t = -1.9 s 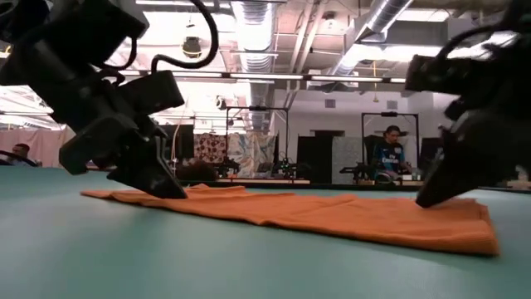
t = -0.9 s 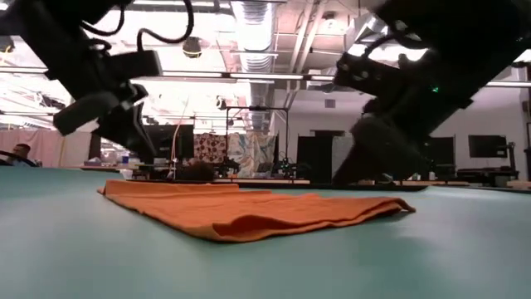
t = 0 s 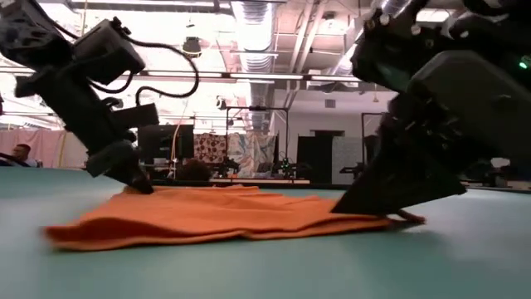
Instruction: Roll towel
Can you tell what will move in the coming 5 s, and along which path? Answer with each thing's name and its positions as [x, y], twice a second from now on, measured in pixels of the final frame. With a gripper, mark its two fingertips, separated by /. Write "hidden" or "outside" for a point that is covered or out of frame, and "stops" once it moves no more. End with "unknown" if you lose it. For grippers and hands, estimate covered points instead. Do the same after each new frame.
orange towel: [220, 216] [210, 219] [203, 221] [202, 221] [200, 223] [192, 220] [181, 215] [170, 210] [170, 210] [173, 211] [184, 213]
left gripper: [150, 193]/[154, 191] [162, 164]/[164, 162] [166, 146]/[168, 144] [161, 158]/[163, 156] [157, 191]/[160, 187] [156, 188]/[158, 185] [155, 162]/[158, 159] [154, 136]/[158, 134] [188, 165]/[191, 163] [212, 182]/[217, 180] [260, 168]/[264, 166]
right gripper: [334, 213]/[330, 210] [277, 183]/[273, 181] [246, 166]/[242, 163] [254, 169]/[251, 167] [264, 175]/[261, 172] [271, 166]/[268, 163] [277, 147]/[273, 144] [282, 128]/[279, 125] [344, 65]/[340, 62] [371, 32]/[367, 29] [365, 56]/[360, 52]

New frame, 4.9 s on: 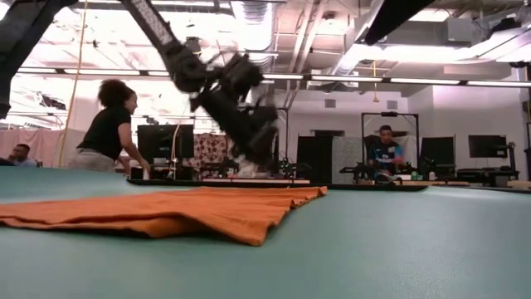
orange towel: [183, 213] [188, 213] [194, 214] [199, 215] [229, 217] [245, 218] [246, 218] [258, 217] [272, 212] [261, 195] [269, 179]
left gripper: [269, 169]/[273, 167] [224, 164]/[228, 162] [179, 160]/[182, 157] [134, 155]/[137, 152] [47, 157]/[67, 122] [0, 167]/[58, 115] [2, 210]/[89, 163] [49, 229]/[91, 203] [109, 181]/[118, 168] [160, 139]/[169, 128] [194, 119]/[201, 111]
right gripper: [370, 45]/[365, 41] [346, 101]/[340, 97] [322, 157]/[316, 154] [298, 213]/[291, 210] [368, 113]/[359, 106] [402, 84]/[392, 76] [400, 110]/[391, 102] [402, 112]/[393, 104] [397, 100]/[388, 92] [370, 144]/[355, 133] [342, 136]/[329, 125]

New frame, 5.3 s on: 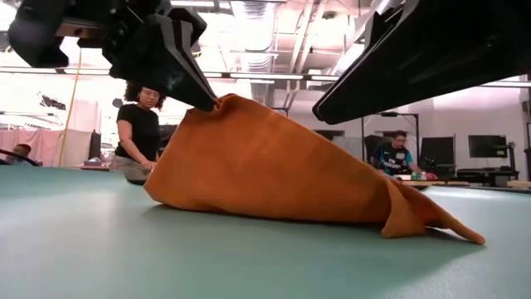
orange towel: [277, 170] [277, 170] [267, 172] [269, 172] [285, 149] [290, 143] [292, 145] [281, 152] [269, 170] [254, 177] [238, 183]
left gripper: [212, 109]/[218, 103] [214, 107]/[221, 100] [219, 101]/[225, 94] [221, 98]/[226, 91] [227, 59]/[232, 51] [226, 47]/[232, 39] [210, 53]/[216, 45] [154, 75]/[162, 67] [145, 118]/[153, 109] [136, 138]/[144, 129] [127, 158]/[134, 150]
right gripper: [326, 121]/[314, 111] [316, 149]/[309, 140] [335, 205]/[334, 174] [360, 195]/[349, 174] [362, 160]/[359, 127] [372, 171]/[379, 131] [385, 177]/[394, 150] [385, 174]/[392, 149] [372, 187]/[373, 166] [349, 185]/[349, 167] [327, 182]/[325, 168]

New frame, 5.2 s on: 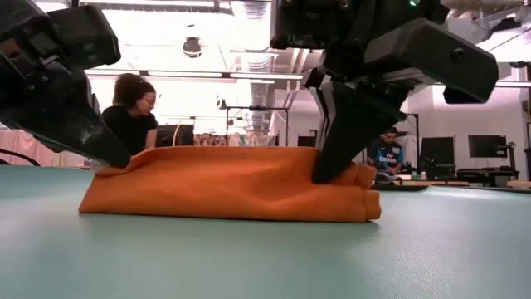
orange towel: [232, 186] [232, 194] [232, 200] [229, 199] [220, 194] [236, 194] [251, 194] [255, 199] [246, 205] [236, 207] [239, 207]
left gripper: [124, 166]/[130, 158] [124, 182]/[131, 174] [123, 194]/[131, 186] [118, 185]/[127, 176] [110, 171]/[119, 164] [122, 184]/[131, 178] [135, 197]/[142, 191] [140, 202]/[147, 198] [140, 194]/[146, 189] [154, 164]/[159, 157] [162, 174]/[167, 168]
right gripper: [318, 181]/[315, 169] [313, 192]/[309, 182] [309, 201]/[305, 194] [311, 206]/[306, 200] [313, 201]/[308, 195] [321, 175]/[315, 170] [329, 150]/[322, 145] [331, 137]/[323, 128] [332, 174]/[324, 167] [326, 203]/[319, 199] [318, 183]/[311, 177]

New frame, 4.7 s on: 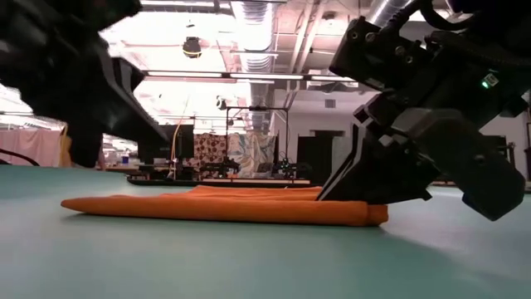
orange towel: [232, 207] [243, 207] [240, 207] [234, 208] [231, 208] [231, 208] [232, 206] [236, 199] [239, 192] [233, 190] [219, 190]
left gripper: [163, 147]/[168, 140] [161, 191]/[166, 187] [158, 200]/[164, 197] [156, 201]/[162, 197] [154, 201]/[160, 198] [154, 201]/[160, 198] [153, 201]/[159, 197] [151, 199]/[157, 196] [148, 198]/[155, 195] [144, 197]/[151, 194] [138, 197]/[146, 194]
right gripper: [322, 204]/[315, 200] [316, 169]/[308, 161] [318, 185]/[307, 167] [321, 213]/[309, 185] [326, 228]/[316, 198] [324, 225]/[323, 207] [323, 215]/[326, 201] [329, 197]/[329, 184] [334, 178]/[333, 166] [330, 176]/[328, 166] [320, 185]/[318, 176]

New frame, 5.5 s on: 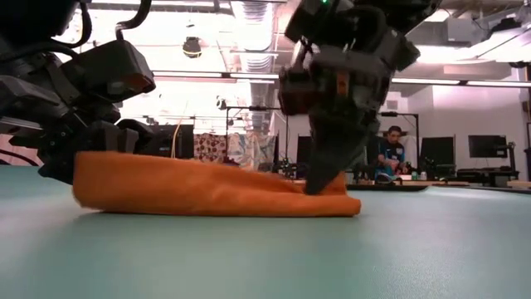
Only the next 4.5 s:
orange towel: [206, 190] [206, 191] [206, 192] [210, 195] [220, 202] [232, 196] [239, 196] [239, 196] [239, 196] [244, 194]
left gripper: [133, 197]/[141, 194] [130, 166]/[137, 162] [127, 132]/[134, 127] [129, 132]/[134, 128] [137, 193]/[143, 189] [129, 199]/[136, 196] stops
right gripper: [310, 194]/[308, 186] [311, 197]/[308, 191] [311, 199]/[308, 194] [311, 199]/[308, 194] [312, 199]/[309, 194] [303, 179]/[300, 172] [322, 147]/[318, 142] [318, 146]/[313, 141] [340, 175]/[333, 166] [355, 188]/[344, 175]

